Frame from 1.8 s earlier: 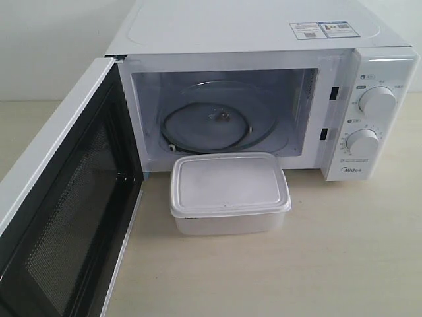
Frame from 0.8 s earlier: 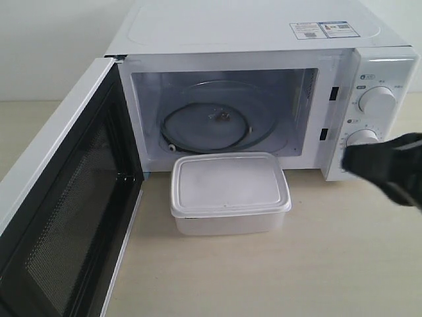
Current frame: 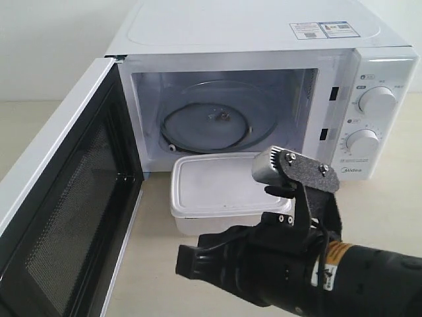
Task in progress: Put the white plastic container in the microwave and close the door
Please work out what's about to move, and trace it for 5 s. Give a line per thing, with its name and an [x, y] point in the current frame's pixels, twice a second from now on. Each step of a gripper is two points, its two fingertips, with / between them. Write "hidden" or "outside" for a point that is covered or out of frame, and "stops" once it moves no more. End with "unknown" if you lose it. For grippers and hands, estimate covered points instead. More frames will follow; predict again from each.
white plastic container: [230, 193] [230, 193] [230, 193] [230, 193] [230, 193] [229, 193] [228, 193] [225, 190] [227, 186] [227, 173] [221, 153]
robot's right gripper: [201, 244]/[201, 244] [168, 212]/[168, 212] [223, 219]/[225, 225] [211, 191]/[224, 232] [217, 189]/[229, 230] [219, 192]/[231, 232] [228, 207]/[230, 215] [225, 208]/[228, 216] [235, 201]/[237, 206] [227, 197]/[229, 202] [224, 174]/[225, 179]

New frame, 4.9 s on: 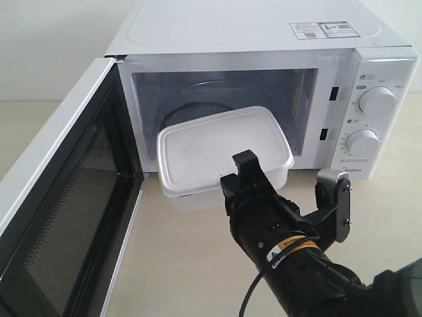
white plastic container: [225, 158] [216, 138] [222, 123] [221, 114] [213, 117] [213, 118] [213, 118] [213, 117] [212, 114] [210, 111] [210, 110]
robot's right gripper: [228, 178]/[229, 184] [220, 153]/[221, 158] [212, 132]/[214, 137] [214, 116]/[215, 121] [206, 107]/[215, 145] [208, 131]/[212, 134] [201, 146]/[201, 146] [199, 130]/[199, 130] [210, 111]/[210, 111] [211, 115]/[211, 115] [217, 146]/[218, 146]

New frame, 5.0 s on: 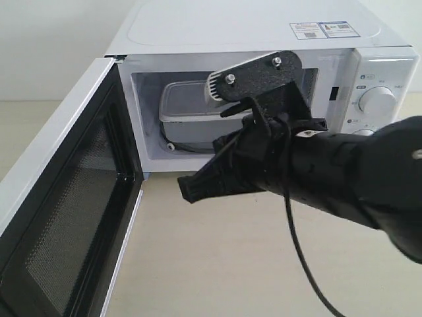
robot's right gripper: [217, 146]/[218, 146] [202, 107]/[202, 107] [218, 87]/[218, 87] [299, 48]/[299, 48] [291, 41]/[291, 41] outside outside outside outside outside outside

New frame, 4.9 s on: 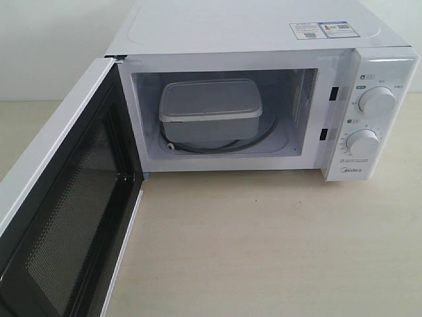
microwave door: [69, 210] [69, 210] [69, 210] [69, 210] [69, 210] [69, 210] [81, 211] [146, 209] [224, 185] [240, 164] [240, 151]
robot's left gripper: outside outside outside outside outside outside outside [108, 187]/[109, 189] [153, 112]/[154, 114] [155, 91]/[157, 92] [178, 89]/[180, 90]

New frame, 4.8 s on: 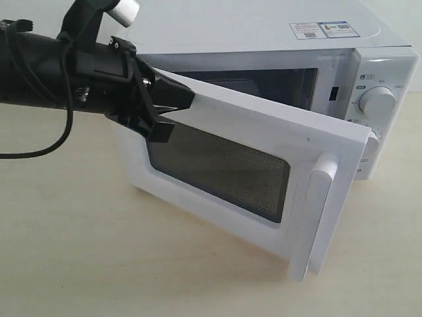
microwave door: [241, 160] [237, 141] [234, 124] stops
robot's left gripper: [169, 89]/[170, 91] [182, 82]/[183, 83] [190, 60]/[192, 61] [150, 53]/[152, 55] [115, 32]/[117, 34] [119, 51]/[121, 52] [121, 55]/[123, 57] [124, 46]/[126, 47] [121, 37]/[123, 38] stops
robot's right gripper: outside outside outside outside outside [411, 167]/[411, 168] [398, 62]/[398, 63] [341, 78]/[342, 78] [401, 73]/[401, 73] [360, 68]/[360, 68] [388, 95]/[388, 95]

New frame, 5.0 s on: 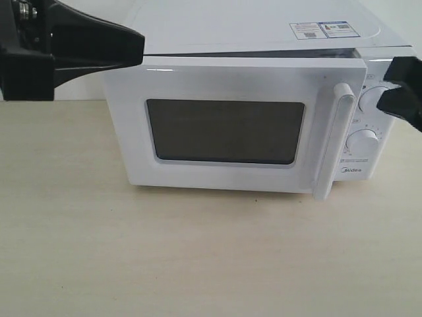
robot's left gripper: [120, 36]/[122, 37] [120, 36]/[122, 37] [119, 34]/[121, 35] [118, 34]/[121, 34] [118, 34]/[121, 34] [119, 33]/[121, 34] [118, 33]/[120, 33] [117, 32]/[119, 33] outside stops
robot's right gripper: [386, 96]/[386, 96] [321, 96]/[321, 96] [307, 105]/[308, 105] [283, 89]/[283, 89] [275, 83]/[275, 83] [289, 96]/[290, 96] [300, 108]/[300, 108] stops

